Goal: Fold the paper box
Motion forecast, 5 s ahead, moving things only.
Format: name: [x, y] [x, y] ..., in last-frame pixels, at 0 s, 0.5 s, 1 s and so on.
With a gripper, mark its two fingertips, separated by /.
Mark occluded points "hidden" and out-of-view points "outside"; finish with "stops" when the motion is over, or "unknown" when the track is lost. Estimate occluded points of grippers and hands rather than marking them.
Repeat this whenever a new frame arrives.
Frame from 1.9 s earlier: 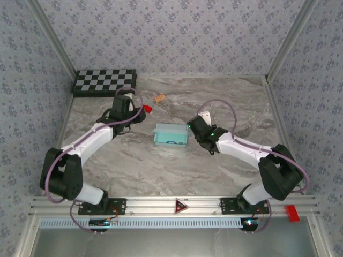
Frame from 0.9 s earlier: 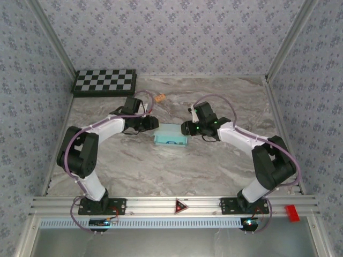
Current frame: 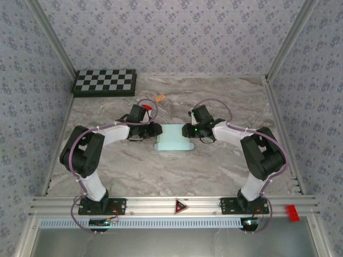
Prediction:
robot's left gripper: [157, 133]/[161, 132] [155, 138]/[159, 136] [157, 145]/[162, 143] [143, 139]/[153, 137] [145, 125]/[157, 126] [153, 128]/[163, 130] [154, 137]/[163, 138] [158, 141]/[166, 141] [160, 141]/[167, 140] stops
robot's right gripper: [184, 132]/[190, 132] [181, 127]/[185, 127] [176, 124]/[182, 122] [185, 120]/[193, 119] [198, 138]/[206, 138] [203, 142]/[212, 142] [201, 143]/[209, 144] [195, 142]/[203, 143] [189, 142]/[197, 143] [185, 142]/[192, 145] [182, 141]/[188, 144]

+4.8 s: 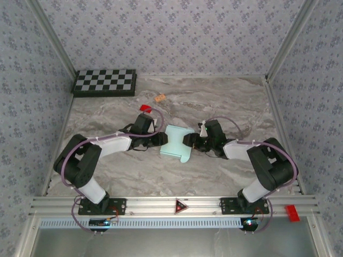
light teal paper box: [177, 142] [178, 141] [179, 139] [180, 136] [179, 134] stops
robot's left gripper: [161, 141]/[167, 140] [162, 141]/[167, 140] [166, 137]/[171, 136] [169, 135]/[174, 134] [168, 137]/[174, 135] [162, 135]/[169, 133] [159, 130]/[166, 128] [160, 124]/[168, 123] [158, 124]/[167, 123] [158, 126]/[166, 125] [160, 122]/[170, 121]
robot's right gripper: [183, 141]/[190, 144] [181, 141]/[186, 144] [182, 141]/[188, 143] [183, 137]/[189, 139] [178, 129]/[184, 130] [172, 125]/[179, 125] [183, 121]/[190, 122] [181, 131]/[188, 132] [178, 129]/[184, 131] [178, 129]/[183, 131] [180, 124]/[187, 126]

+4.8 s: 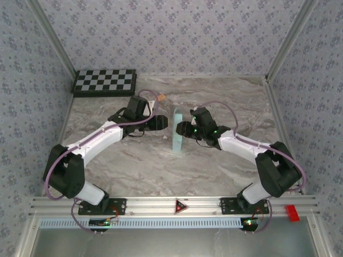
robot's left gripper: [158, 124]/[167, 123] [164, 119]/[177, 120] [168, 123]/[181, 126] [170, 125]/[182, 128] [170, 125]/[182, 130] [170, 125]/[179, 131] [166, 124]/[173, 132] [165, 122]/[169, 131] [170, 125]/[170, 134] [174, 126]/[172, 135] [175, 117]/[175, 129]
robot's right gripper: [178, 128]/[185, 130] [198, 122]/[206, 125] [211, 131]/[219, 134] [210, 131]/[218, 134] [210, 132]/[218, 135] [210, 132]/[218, 135] [210, 132]/[218, 135] [211, 133]/[219, 136] [212, 132]/[220, 136] [212, 134]/[221, 137] [210, 132]/[219, 134]

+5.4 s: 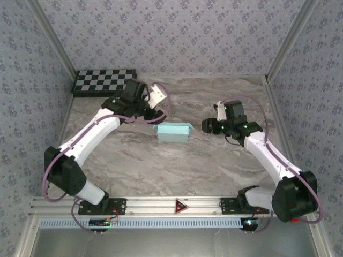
robot's left gripper: [156, 106]/[164, 115] [141, 120]/[152, 125] [149, 126]/[157, 129] [151, 126]/[157, 128] [154, 126]/[157, 127] stops
robot's right gripper: [203, 125]/[212, 125] [190, 126]/[197, 124] [189, 126]/[195, 125] [190, 127]/[194, 126] [191, 128]/[193, 127] [190, 127]/[191, 126] stops

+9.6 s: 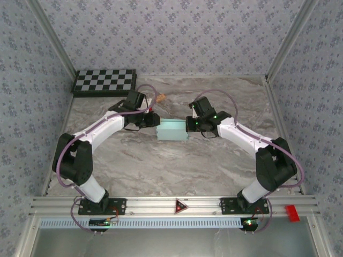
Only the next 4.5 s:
robot's left gripper: [156, 123]/[159, 123] [156, 124]/[157, 124] [156, 125]/[157, 125] [156, 125]/[157, 125] [155, 127]/[157, 127] [154, 128]/[158, 128] [153, 129]/[159, 130] [150, 123]/[158, 123] [149, 119]/[156, 118] [151, 121]/[158, 120]
robot's right gripper: [188, 126]/[188, 126] [187, 126]/[187, 126] [187, 127]/[187, 127] [187, 127]/[187, 127] [187, 128]/[187, 128] [186, 129]/[188, 129] [184, 132]/[190, 131] [186, 128]/[192, 127] [188, 121]/[194, 121] [185, 122]/[191, 122]

